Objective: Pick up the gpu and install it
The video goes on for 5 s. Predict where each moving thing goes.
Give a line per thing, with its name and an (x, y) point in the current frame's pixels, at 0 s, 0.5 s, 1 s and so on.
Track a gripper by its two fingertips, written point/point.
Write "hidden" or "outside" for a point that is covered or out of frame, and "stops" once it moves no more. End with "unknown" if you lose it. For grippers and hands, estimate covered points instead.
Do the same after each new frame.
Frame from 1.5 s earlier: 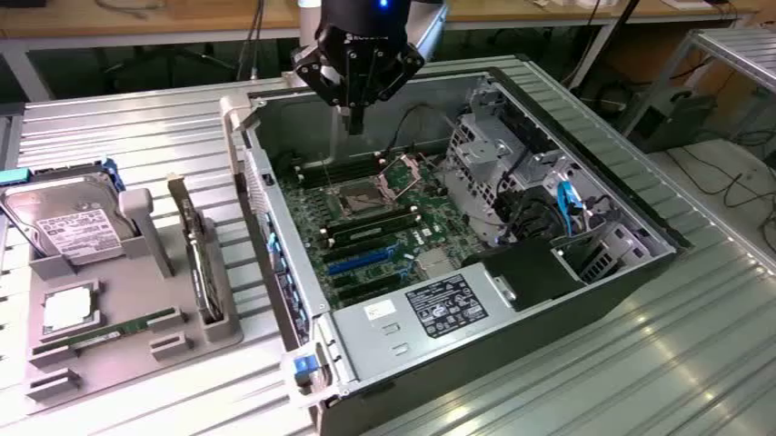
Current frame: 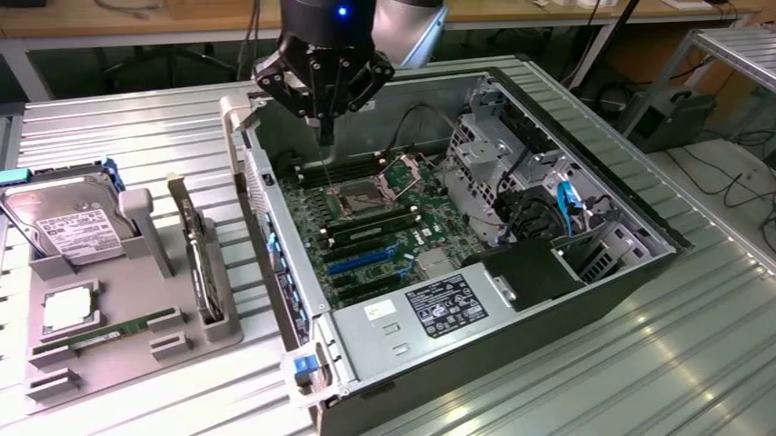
gripper: (399, 135)/(399, 135) (384, 142)/(384, 142) (374, 148)/(373, 148) (361, 154)/(360, 155) (343, 161)/(342, 161) (320, 170)/(319, 170) (285, 181)/(285, 181) (261, 191)/(261, 191) stops

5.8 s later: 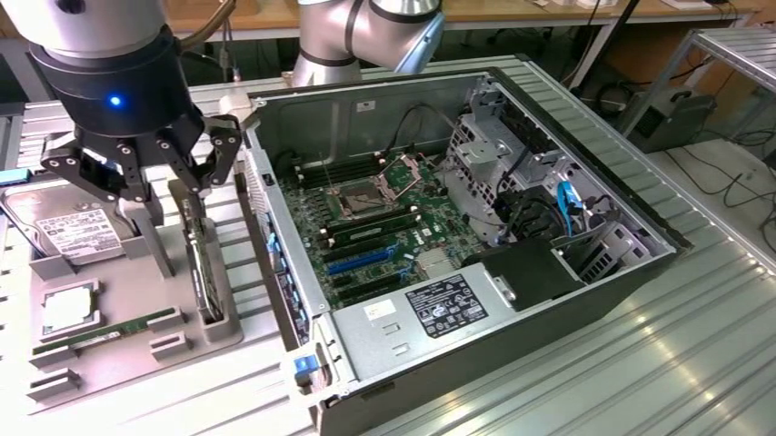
gripper: (278, 192)/(245, 195) (279, 196)/(247, 199) (280, 202)/(248, 205) (276, 208)/(245, 212) (275, 212)/(244, 216) (276, 215)/(246, 219) (275, 220)/(246, 224) (276, 225)/(248, 229) (277, 229)/(249, 233) (277, 234)/(250, 237) (278, 238)/(251, 241)

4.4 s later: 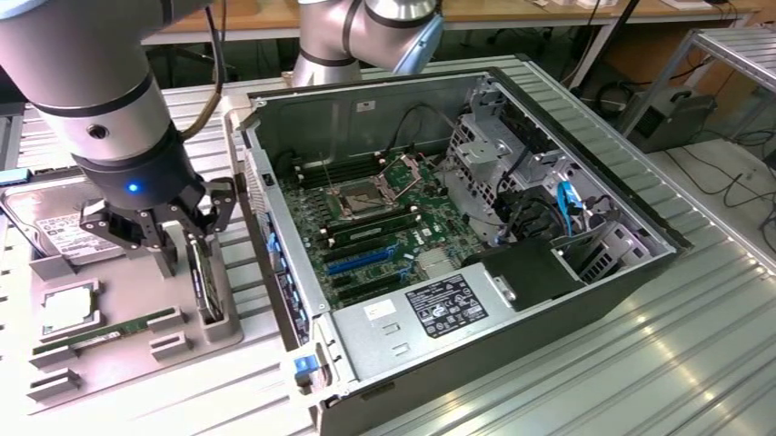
gripper: (277, 233)/(250, 236) (278, 237)/(251, 240) (278, 242)/(252, 245) (280, 246)/(253, 249) (280, 247)/(254, 250) (280, 247)/(254, 250) (280, 247)/(254, 250) (277, 247)/(257, 249) stops

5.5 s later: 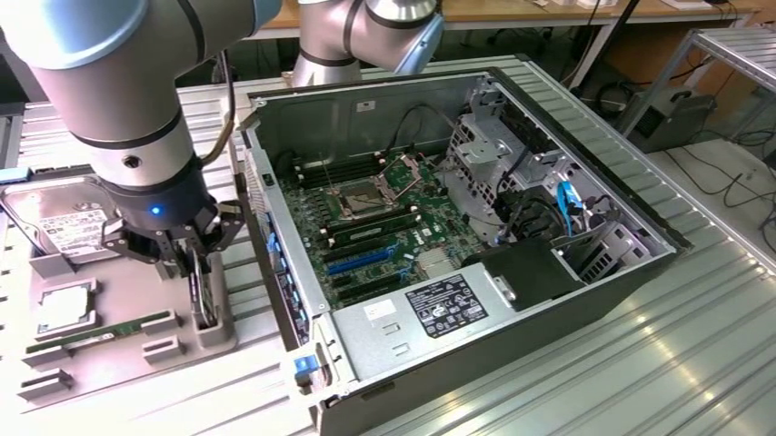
graphics card: (198, 266) (198, 266) (198, 266) (200, 264) (199, 262) (198, 259) (195, 254) (192, 248) (190, 240) (187, 231) (191, 221)
gripper: (274, 250)/(259, 252) (274, 250)/(260, 251) (275, 249)/(261, 251) (274, 248)/(261, 250) (274, 247)/(260, 249) (274, 243)/(260, 246) (273, 237)/(259, 239) (271, 227)/(257, 230) (269, 216)/(254, 218) (270, 206)/(254, 208) (276, 196)/(259, 198)

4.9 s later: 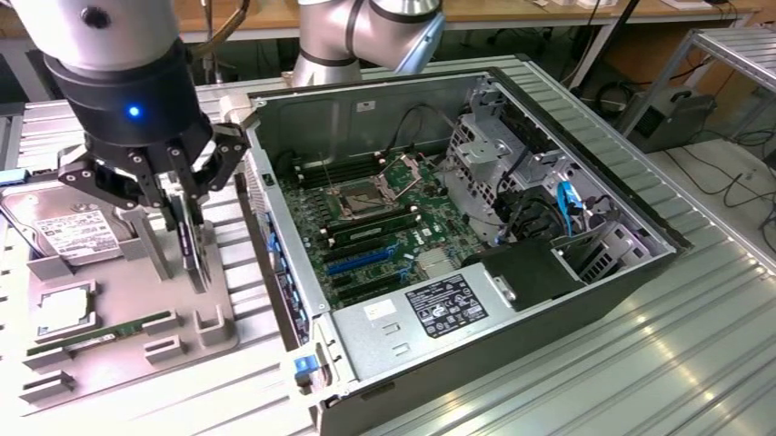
graphics card: (186, 224) (212, 211) (238, 198) (265, 185) (292, 178) (320, 175) (347, 172) (370, 170) (391, 168) (407, 168) (417, 170)
gripper: (274, 198)/(258, 200) (286, 187)/(269, 189) (311, 171)/(294, 173) (341, 156)/(323, 158) (370, 152)/(353, 154) (397, 151)/(381, 152) (417, 155)/(402, 156) (435, 158)/(421, 159) (457, 161)/(443, 162) (473, 163)/(460, 165) (484, 166)/(472, 167)

